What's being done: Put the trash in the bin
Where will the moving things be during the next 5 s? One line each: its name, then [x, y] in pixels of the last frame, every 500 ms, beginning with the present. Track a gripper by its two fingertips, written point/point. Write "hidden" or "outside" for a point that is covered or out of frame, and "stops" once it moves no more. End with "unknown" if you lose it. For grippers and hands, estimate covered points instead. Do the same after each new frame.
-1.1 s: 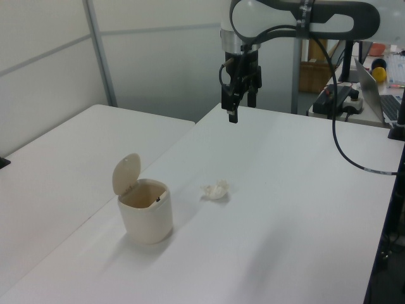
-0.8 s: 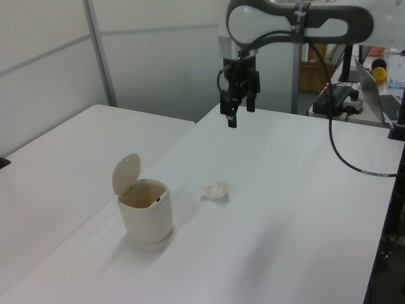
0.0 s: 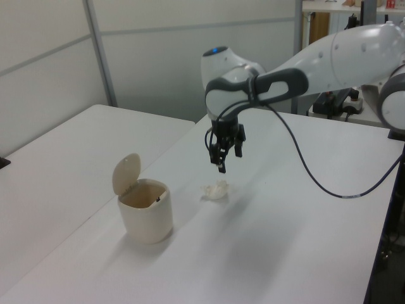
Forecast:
crumpled white tissue: [216, 191] [216, 191] [216, 191] [210, 187] [186, 174] [164, 164] hidden hidden hidden hidden hidden
gripper: [239, 157]/[223, 172] [234, 175]/[222, 188] [228, 183]/[222, 189] [221, 183]/[220, 183] [194, 163]/[194, 164] [169, 157]/[169, 158] [148, 174]/[143, 181] [181, 156]/[169, 171] [229, 116]/[210, 131] [231, 121]/[213, 137] [240, 116]/[221, 133]

